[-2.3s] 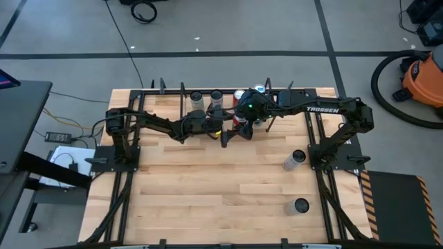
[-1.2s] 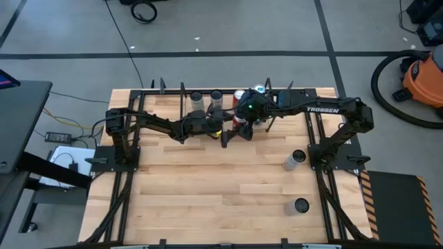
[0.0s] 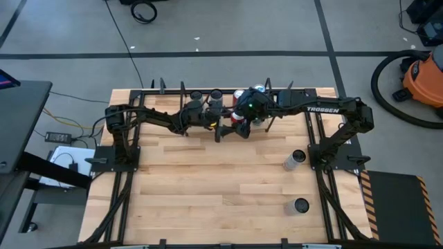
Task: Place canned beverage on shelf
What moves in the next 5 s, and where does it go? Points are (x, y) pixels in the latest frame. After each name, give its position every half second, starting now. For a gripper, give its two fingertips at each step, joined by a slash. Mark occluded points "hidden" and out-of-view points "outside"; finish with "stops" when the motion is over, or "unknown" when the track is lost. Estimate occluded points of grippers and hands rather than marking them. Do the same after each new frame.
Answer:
red soda can: (237, 120) (237, 122) (238, 123) (238, 123) (246, 121) (244, 120) (241, 122) stops
blue and silver can: (259, 116) (259, 116) (259, 116) (259, 116) (261, 112) (262, 110) stops
robot's left gripper: (240, 118)/(240, 130) (240, 116)/(241, 129) (240, 115)/(241, 127) (240, 118)/(239, 131) (236, 120)/(235, 132) (235, 120)/(233, 133) (226, 121)/(221, 136) (220, 121)/(215, 135) stops
robot's right gripper: (234, 123)/(239, 111) (234, 124)/(238, 111) (235, 125)/(239, 112) (236, 125)/(241, 112) (246, 118)/(253, 105) (239, 122)/(245, 109) (234, 125)/(240, 113) (235, 123)/(241, 111) stops

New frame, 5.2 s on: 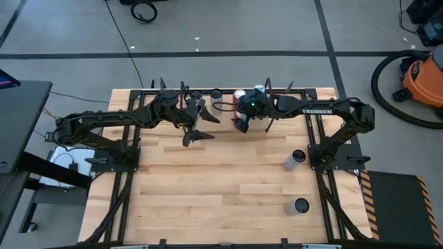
robot's right gripper: (232, 120)/(239, 105) (237, 120)/(244, 105) (242, 134)/(245, 125) (243, 126)/(244, 124) (243, 122)/(244, 120) (252, 109)/(253, 107) (264, 99)/(265, 98) (266, 99)/(267, 97) (264, 102)/(266, 100) stops

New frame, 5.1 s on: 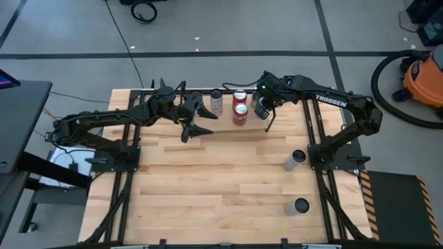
robot's left gripper: (217, 118)/(213, 132) (217, 118)/(213, 132) (217, 118)/(213, 132) (217, 118)/(213, 132) (217, 118)/(213, 132) (217, 118)/(213, 132) (217, 116)/(213, 129) (217, 116)/(213, 129) (216, 123)/(210, 135) (215, 128)/(209, 140) (215, 128)/(209, 140)
robot's right gripper: (263, 104)/(265, 103) (268, 100)/(269, 99) (269, 100)/(271, 98) (269, 101)/(270, 100) (267, 103)/(269, 102) (265, 104)/(267, 102) (267, 102)/(268, 101) (272, 114)/(273, 112) (277, 123)/(279, 122) (286, 144)/(287, 142) (283, 149)/(284, 146)

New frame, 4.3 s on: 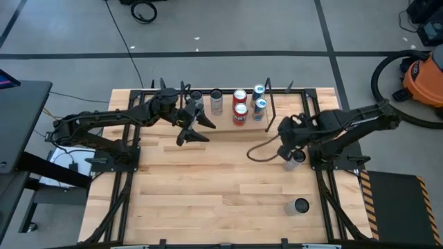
robot's right gripper: (281, 139)/(282, 136) (285, 147)/(286, 144) (283, 147)/(283, 145) (285, 148)/(286, 145) (292, 152)/(293, 145) (291, 150)/(293, 141) (285, 153)/(286, 144) (295, 158)/(294, 149) (298, 164)/(292, 147) (290, 162)/(282, 143) (277, 165)/(272, 146)

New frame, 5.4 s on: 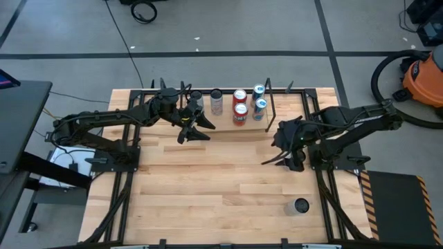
silver can with black lid: (294, 160) (294, 160) (294, 160) (294, 160) (294, 160) (288, 162) (271, 159) (250, 148) (229, 137) (220, 124) (218, 116)
robot's left gripper: (215, 128)/(210, 138) (215, 128)/(210, 138) (214, 130)/(210, 139) (214, 130)/(209, 140) (214, 130)/(209, 140) (214, 130)/(210, 139) (214, 124)/(214, 134) (212, 130)/(210, 140) (196, 106)/(197, 115) (190, 96)/(192, 104) (190, 96)/(192, 104)
robot's right gripper: (276, 166)/(272, 147) (299, 164)/(296, 146) (302, 163)/(300, 146) (302, 167)/(300, 150) (300, 167)/(297, 150) (294, 166)/(294, 154) (275, 166)/(278, 156) (245, 157)/(247, 146) (229, 142)/(232, 131) (222, 125)/(226, 115) (222, 117)/(226, 107)

